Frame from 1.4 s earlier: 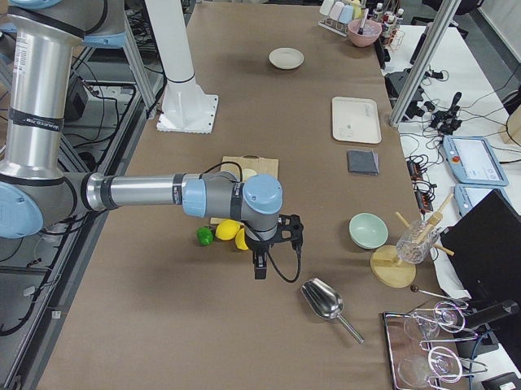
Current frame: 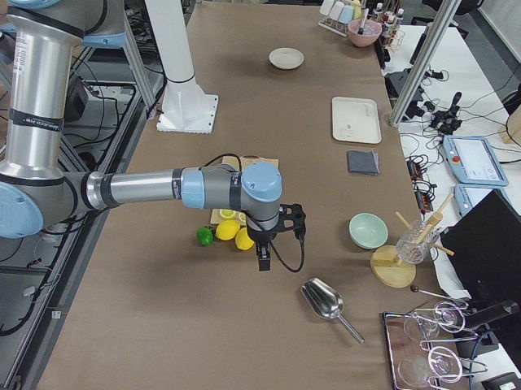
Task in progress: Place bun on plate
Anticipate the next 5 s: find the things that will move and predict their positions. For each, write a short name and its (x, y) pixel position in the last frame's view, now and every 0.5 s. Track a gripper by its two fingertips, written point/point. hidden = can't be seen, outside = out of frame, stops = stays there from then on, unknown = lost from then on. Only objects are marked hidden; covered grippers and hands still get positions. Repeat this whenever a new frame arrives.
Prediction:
robot's left gripper: outside outside outside outside outside (299, 8)/(297, 14) (294, 27)/(293, 32) (292, 42)/(291, 47) (290, 48)/(288, 52) (288, 51)/(287, 53) (287, 52)/(287, 53)
robot's right gripper: (261, 237)/(264, 266) (270, 225)/(274, 253) (287, 220)/(295, 249) (280, 224)/(287, 255) (277, 219)/(283, 249) (281, 208)/(284, 235) (279, 202)/(280, 227) (279, 199)/(280, 222) (279, 198)/(280, 221) (280, 197)/(281, 221) (282, 194)/(283, 218)

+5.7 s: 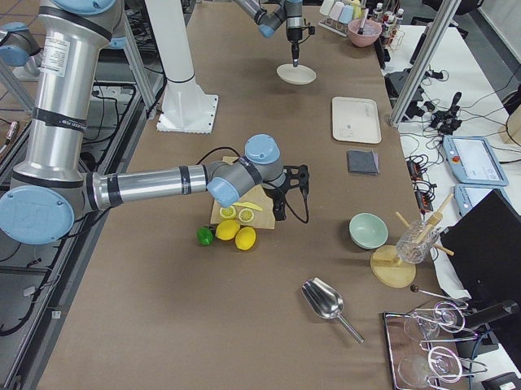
round cream plate: (296, 74) (290, 87) (283, 101) (278, 111) stops
pale bun: hidden hidden hidden hidden (248, 175) (248, 175) (248, 175) (252, 169) (257, 159) (269, 136) (277, 120)
robot's left gripper: (293, 66)/(293, 66) (285, 87)/(285, 88) (278, 96)/(278, 97) (282, 87)/(282, 90) (301, 49)/(302, 54) (312, 16)/(311, 21) (312, 7)/(312, 12) stops
robot's right gripper: (283, 193)/(283, 217) (283, 193)/(283, 216) (283, 193)/(284, 216) (286, 183)/(286, 206) (281, 170)/(279, 191) (265, 168)/(262, 186) (252, 168)/(251, 186) (250, 174)/(249, 184) (253, 168)/(253, 171) (271, 138)/(270, 141) (282, 113)/(282, 115)

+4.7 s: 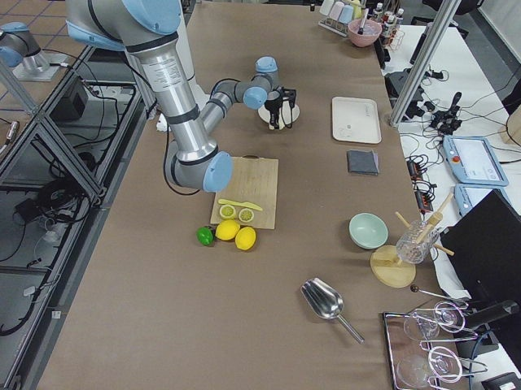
pale bun: (276, 124) (278, 117) (280, 110) stops
robot's left gripper: (310, 7)/(309, 12) (308, 8)/(307, 13) (304, 9)/(304, 14) (298, 8)/(300, 14) outside/(290, 3) outside/(284, 1) stops
robot's right gripper: (277, 127)/(276, 129) (283, 105)/(282, 108) (282, 99)/(280, 109) (285, 96)/(282, 108) (295, 101)/(293, 115) (312, 128)/(314, 142) (315, 170)/(321, 188) (277, 219)/(276, 246) (262, 236)/(258, 264) (260, 240)/(254, 268) (259, 249)/(254, 277)

